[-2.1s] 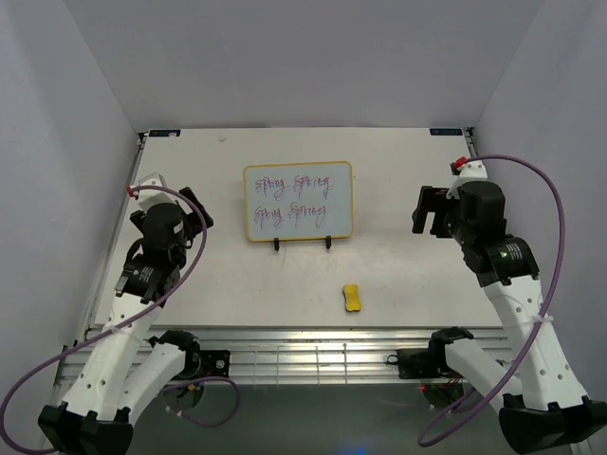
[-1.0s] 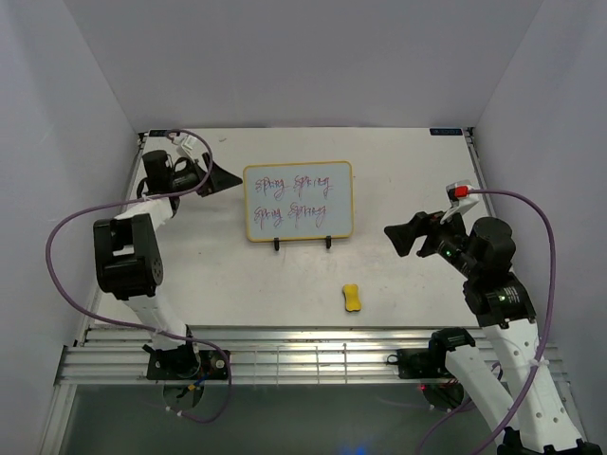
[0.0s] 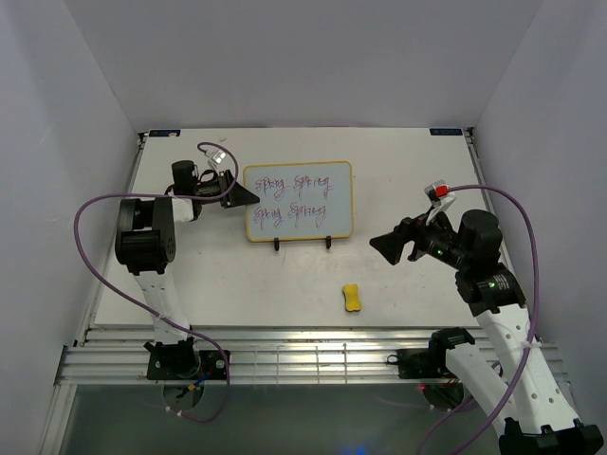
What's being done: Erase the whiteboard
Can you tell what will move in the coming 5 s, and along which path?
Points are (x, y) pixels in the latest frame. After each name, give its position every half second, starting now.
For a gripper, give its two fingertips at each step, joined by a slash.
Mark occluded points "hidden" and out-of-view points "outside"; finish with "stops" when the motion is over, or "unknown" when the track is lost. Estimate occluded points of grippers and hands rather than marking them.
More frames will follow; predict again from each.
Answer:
yellow-framed whiteboard: (299, 201) (300, 201) (301, 197) (302, 189) (307, 179) (300, 187) (266, 203) (253, 215) (252, 221) stops
robot's left gripper: (257, 199)/(259, 199) (259, 200)/(260, 200) (260, 200)/(261, 200) (265, 179)/(266, 179) (277, 163)/(278, 163) (258, 178)/(259, 178) (227, 193)/(229, 193) (220, 205)/(222, 204) (220, 209)/(222, 209) stops
robot's right gripper: (371, 239)/(393, 227) (371, 239)/(393, 227) (371, 239)/(394, 227) (371, 239)/(394, 230) (371, 238)/(395, 231) (370, 249)/(391, 246) (350, 277)/(371, 272) (343, 288)/(363, 283) (342, 292)/(360, 288) (342, 296)/(359, 292) (345, 297)/(358, 294)

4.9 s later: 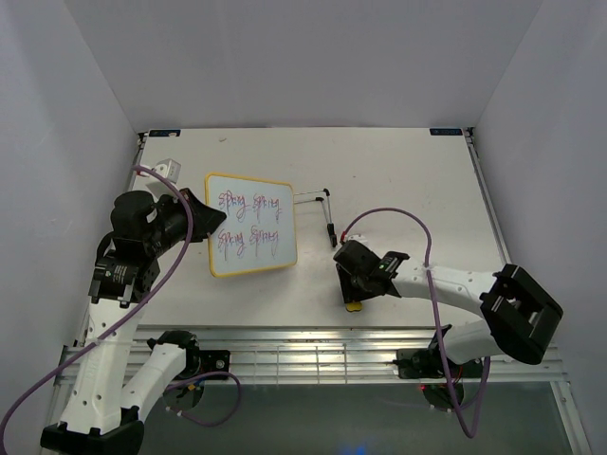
yellow-framed whiteboard: (252, 224) (254, 226) (291, 257) (310, 272) (317, 282) (317, 285) (315, 285) (314, 283) (313, 283) (312, 280) (311, 275)
yellow bone-shaped eraser: (352, 298) (354, 298) (338, 265) (310, 248) (295, 251) (294, 255) (293, 254) (294, 249) (311, 253) (295, 260) (305, 257)
robot's left gripper: (222, 213)/(224, 212) (225, 215)/(227, 214) (259, 247)/(261, 246) (277, 252)/(277, 252) (286, 261)/(287, 260) (285, 261)/(286, 260) (284, 259)/(285, 259) (282, 258)/(283, 257) (281, 258)/(282, 258) (280, 256)/(282, 255) (277, 251)/(278, 250)
robot's right gripper: (345, 297)/(358, 294) (347, 296)/(358, 293) (338, 260)/(348, 256) (301, 249)/(309, 242) (288, 251)/(294, 244) (290, 259)/(296, 252) (290, 257)/(297, 250) (284, 247)/(291, 240) (309, 252)/(317, 248) (287, 261)/(295, 256) (286, 253)/(294, 250)

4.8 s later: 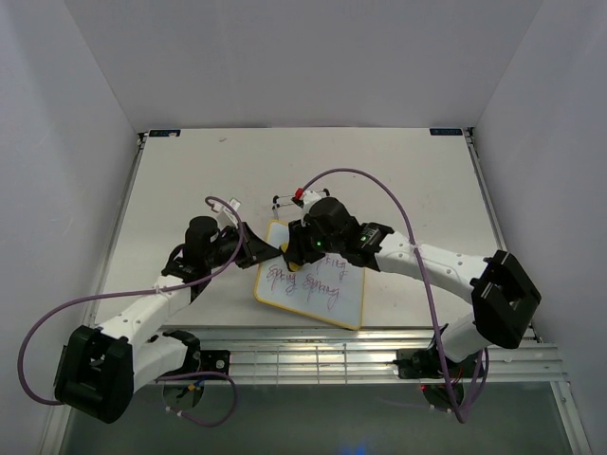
yellow bone-shaped eraser: (291, 257) (320, 258) (334, 260) (329, 262) (325, 263) (346, 264) (316, 269) (311, 279) (338, 293) (325, 300) (288, 292)
robot's left gripper: (279, 252)/(280, 251) (276, 253)/(277, 252) (275, 255)/(276, 254) (272, 254)/(273, 253) (272, 258)/(273, 257) (270, 256)/(271, 255) stops
robot's right gripper: (285, 257)/(293, 253) (312, 254)/(321, 252) (325, 260)/(333, 258) (278, 259)/(286, 256) (320, 266)/(327, 265) (345, 264)/(353, 264) (320, 267)/(328, 265) (285, 277)/(293, 274) (339, 293)/(347, 292) (323, 305)/(331, 302) (280, 288)/(288, 285)

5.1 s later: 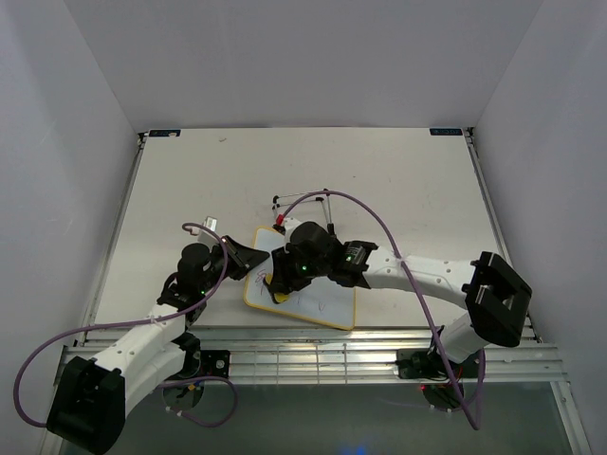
yellow bone-shaped eraser: (277, 288) (268, 287) (266, 279) (279, 269) (267, 291) (272, 294) (285, 292) (286, 285) (284, 285) (313, 296) (337, 304)
robot's right gripper: (270, 288)/(278, 284) (259, 286)/(267, 281) (257, 281)/(265, 275) (274, 268)/(283, 264) (261, 293)/(269, 287) (258, 297)/(265, 290) (290, 290)/(298, 285) (293, 288)/(300, 283) (270, 282)/(277, 277) (308, 297)/(316, 294) (333, 303)/(342, 302)

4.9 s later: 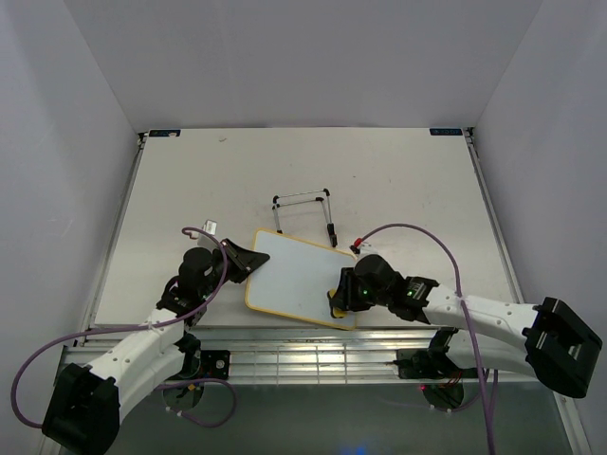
yellow-framed whiteboard: (302, 279) (302, 279) (302, 279) (302, 279) (301, 280) (301, 280) (302, 280) (303, 278) (305, 274) (310, 254) (324, 208)
yellow bone-shaped eraser: (338, 303) (336, 305) (294, 296) (298, 300) (328, 308) (363, 312) (387, 261) (394, 254) stops
robot's left gripper: (267, 256)/(268, 255) (267, 256)/(268, 255) (268, 255)/(269, 254) (267, 256)/(268, 255) (266, 257)/(268, 256) (267, 256)/(268, 255) (268, 256)/(268, 255) (270, 253)/(271, 253) (273, 248)/(274, 247) (275, 230)/(276, 230) (293, 181)/(295, 181)
robot's right gripper: (332, 303)/(341, 302) (330, 303)/(338, 301) (288, 292)/(297, 289) (288, 297)/(297, 294) (326, 309)/(335, 309) (353, 309)/(362, 310) (381, 258)/(390, 259) (388, 254)/(401, 255) (388, 247)/(406, 248) (400, 231)/(420, 233) (406, 223)/(426, 225)

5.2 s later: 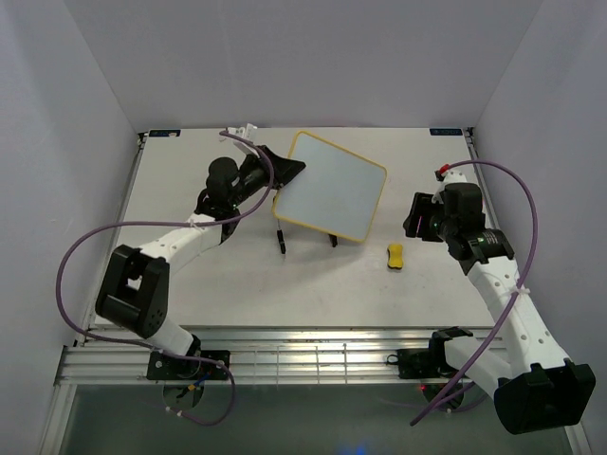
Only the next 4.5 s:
yellow-framed whiteboard: (330, 187) (321, 169) (318, 178) (316, 187) (314, 191) (310, 197) (309, 201) (305, 202) (295, 204) (298, 204)
robot's left gripper: (302, 162)/(303, 162) (293, 148)/(294, 148) (292, 156)/(293, 156) (286, 163)/(286, 163) (276, 174)/(277, 175) (270, 186)/(272, 188) (267, 195)/(270, 197) (263, 200)/(265, 202) (251, 201)/(253, 204) (256, 202)/(258, 205)
robot's right gripper: (405, 223)/(425, 225) (400, 225)/(420, 226) (398, 227)/(417, 228) (395, 229)/(414, 229) (393, 227)/(411, 227) (390, 227)/(408, 227) stops

